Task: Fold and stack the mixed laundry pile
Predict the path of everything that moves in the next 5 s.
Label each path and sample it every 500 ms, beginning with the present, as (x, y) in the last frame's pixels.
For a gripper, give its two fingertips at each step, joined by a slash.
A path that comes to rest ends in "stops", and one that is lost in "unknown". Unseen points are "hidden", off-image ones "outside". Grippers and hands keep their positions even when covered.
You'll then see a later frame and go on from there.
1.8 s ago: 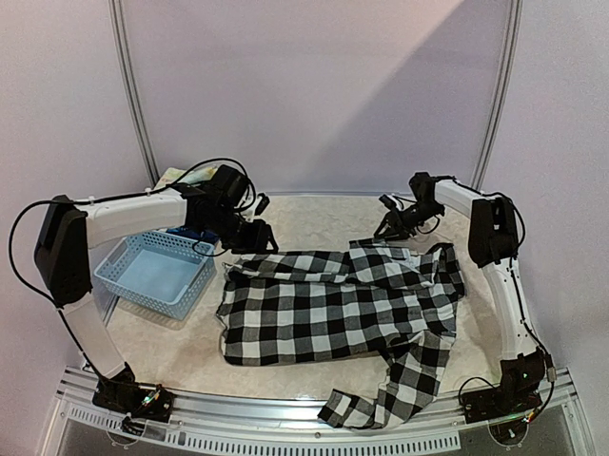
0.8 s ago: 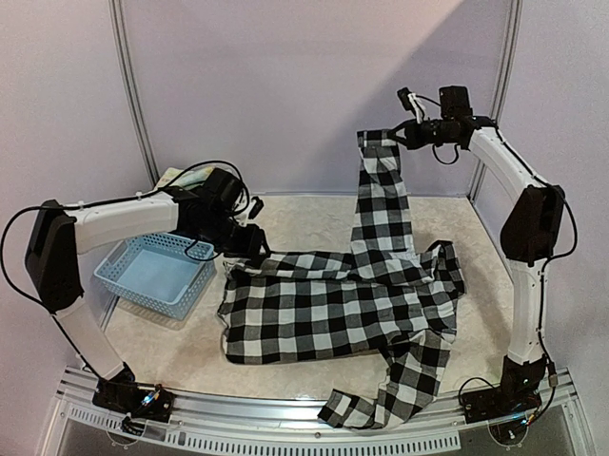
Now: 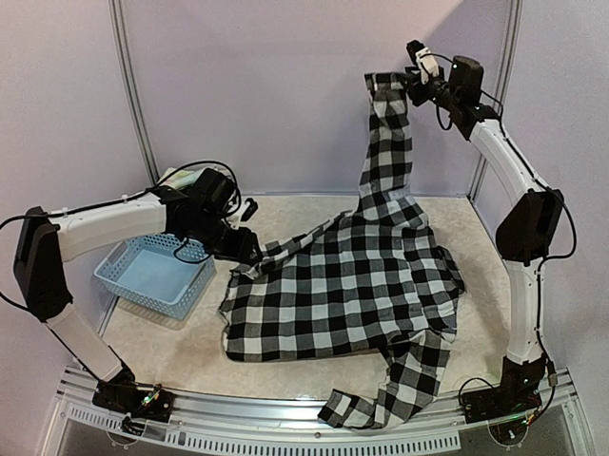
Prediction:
black and white checked shirt: (359, 284) (357, 293) (356, 302) (356, 302) (358, 303) (362, 303) (365, 304) (365, 304) (362, 301) (356, 295) (355, 297)
robot's left gripper: (247, 258)/(262, 260) (256, 264)/(270, 267) (252, 259)/(269, 269) (256, 310)/(265, 316) (250, 323)/(259, 327) (258, 267)/(275, 276) (280, 254)/(292, 265) (286, 275)/(287, 276) (277, 222)/(277, 222) (254, 222)/(257, 224) (248, 215)/(262, 223)
robot's right gripper: (394, 77)/(404, 71) (398, 169)/(414, 156) (429, 256)/(439, 247) (437, 294)/(446, 285) (456, 313)/(466, 299) (457, 261)/(469, 244) (429, 247)/(441, 238) (427, 247)/(439, 239) (428, 257)/(439, 249) (430, 268)/(442, 260) (430, 257)/(441, 250)

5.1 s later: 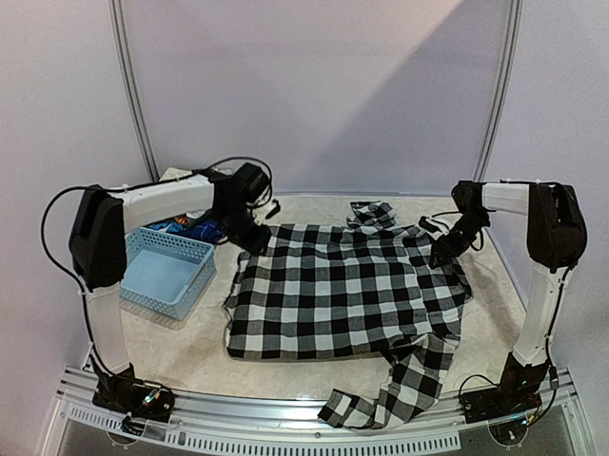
black and white checked shirt: (355, 297) (355, 301) (360, 313) (359, 312) (358, 309) (357, 306) stops
robot's left gripper: (251, 247)/(264, 254) (238, 308)/(250, 313) (235, 319)/(247, 326) (272, 236)/(285, 240) (275, 249)/(286, 248) (271, 238)/(282, 237) (267, 239)/(278, 238) (266, 228)/(277, 227) (265, 227)/(276, 226) (268, 214)/(281, 216) (267, 273)/(278, 282)
robot's right gripper: (431, 267)/(443, 259) (444, 291)/(455, 280) (456, 298)/(467, 287) (423, 226)/(433, 222) (404, 242)/(414, 241) (401, 226)/(413, 227) (391, 194)/(399, 199) (384, 215)/(392, 225) (386, 197)/(392, 211) (407, 180)/(412, 197) (440, 241)/(446, 239)

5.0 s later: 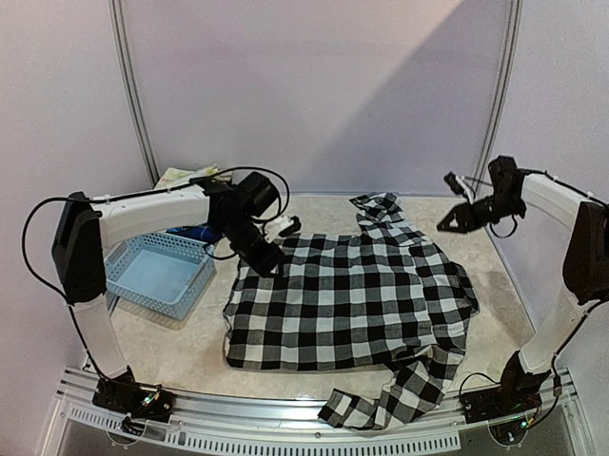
black and white checked shirt: (356, 303) (356, 303) (359, 301) (360, 301) (360, 301) (360, 301) (360, 299) (360, 299) (360, 299) (360, 296) (362, 291)
robot's left gripper: (269, 266)/(281, 275) (257, 300)/(268, 309) (245, 283)/(257, 290) (259, 289)/(266, 306) (251, 350)/(251, 367) (249, 361)/(249, 363) (246, 356)/(246, 356) (246, 353)/(246, 353) (247, 348)/(247, 348) (244, 337)/(244, 337) (239, 316)/(239, 316)
robot's right gripper: (438, 227)/(445, 226) (455, 293)/(462, 288) (457, 287)/(464, 282) (483, 224)/(512, 204) (475, 290)/(490, 264) (473, 331)/(478, 310) (471, 359)/(467, 339) (469, 353)/(462, 334) (465, 359)/(458, 344) (460, 328)/(459, 325) (462, 307)/(462, 305)

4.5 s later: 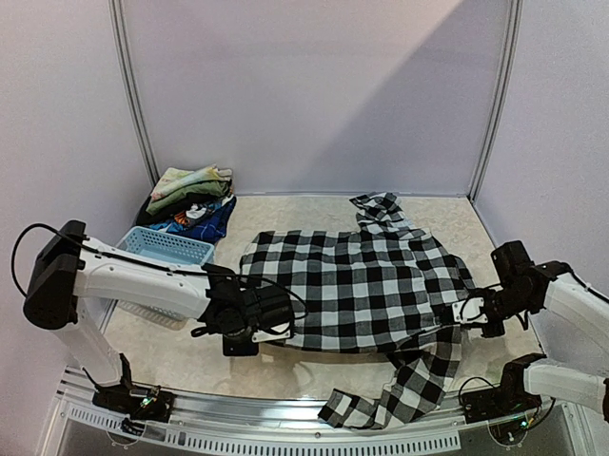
black and white checked shirt: (360, 296) (362, 291) (364, 286) (365, 280) (365, 278) (365, 275) (365, 274) (364, 273) (363, 272) (361, 273) (360, 277)
robot's left gripper: (244, 337)/(244, 337) (239, 316)/(239, 316) (240, 294)/(240, 294) (242, 275)/(242, 275) (243, 272)/(243, 272) (249, 258)/(249, 258) (254, 253)/(254, 253) (252, 257)/(252, 257) (253, 257)/(253, 257) (237, 261)/(237, 261) (227, 302)/(227, 302)
robot's right gripper: (460, 328)/(459, 325) (462, 307)/(462, 305) (461, 288)/(461, 287) (456, 274)/(456, 273) (452, 272)/(452, 271) (449, 264)/(449, 264) (443, 258)/(443, 258) (439, 256)/(440, 255) (439, 260)/(440, 260) (457, 260)/(458, 260) (467, 315)/(467, 314)

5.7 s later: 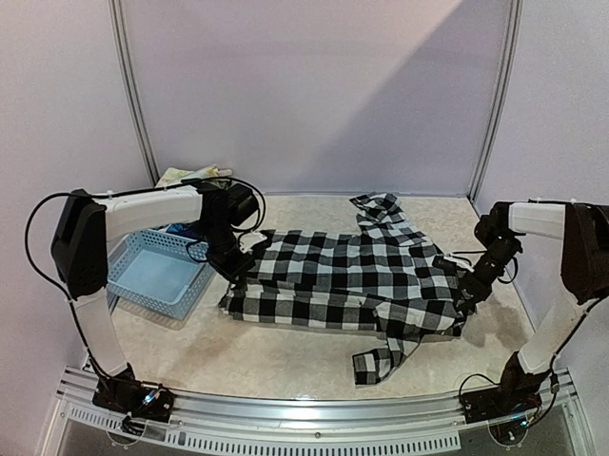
robot's left gripper: (241, 285)/(241, 285) (244, 279)/(244, 279) (246, 276)/(246, 276) (245, 282)/(245, 282) (246, 275)/(246, 275) (246, 279)/(248, 280) (239, 261)/(248, 267) (243, 281)/(251, 290) (247, 286)/(255, 294) (247, 284)/(255, 292) (247, 280)/(255, 288)
robot's right gripper: (454, 311)/(454, 310) (443, 300)/(444, 300) (441, 299)/(442, 298) (447, 301)/(448, 301) (442, 294)/(443, 294) (440, 295)/(442, 295) (447, 284)/(456, 278) (412, 335)/(409, 313) (392, 370)/(381, 345) (385, 364)/(383, 362) (369, 300)/(367, 297)

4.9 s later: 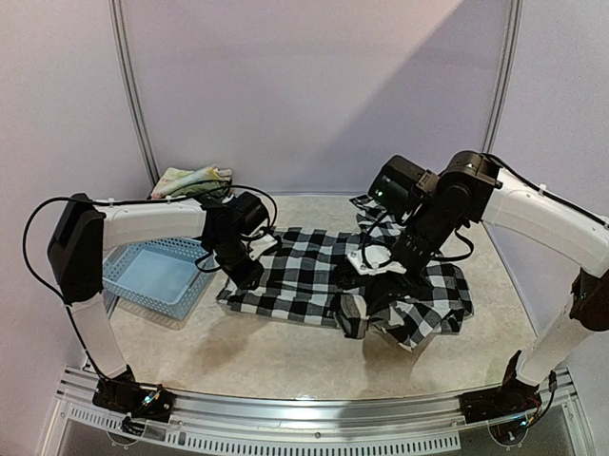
black and white checked shirt: (357, 275) (355, 273) (354, 271) (354, 274) (354, 274) (354, 274) (354, 277) (357, 292) (358, 297) stops
robot's left gripper: (247, 280)/(255, 288) (249, 282)/(256, 290) (246, 293)/(253, 301) (243, 295)/(250, 303) (229, 279)/(241, 285) (234, 292)/(245, 294) (239, 307)/(239, 307) (236, 328)/(236, 328) (246, 240)/(261, 245) (311, 239)/(326, 237) (327, 259)/(340, 254)
robot's right gripper: (365, 312)/(364, 309) (384, 240)/(383, 237) (368, 210)/(366, 203) (391, 210)/(399, 184) (436, 287)/(444, 272) (439, 314)/(445, 303) (446, 317)/(447, 316) (459, 341)/(459, 335) (460, 274)/(466, 256) (433, 243)/(452, 230) (432, 244)/(450, 232)

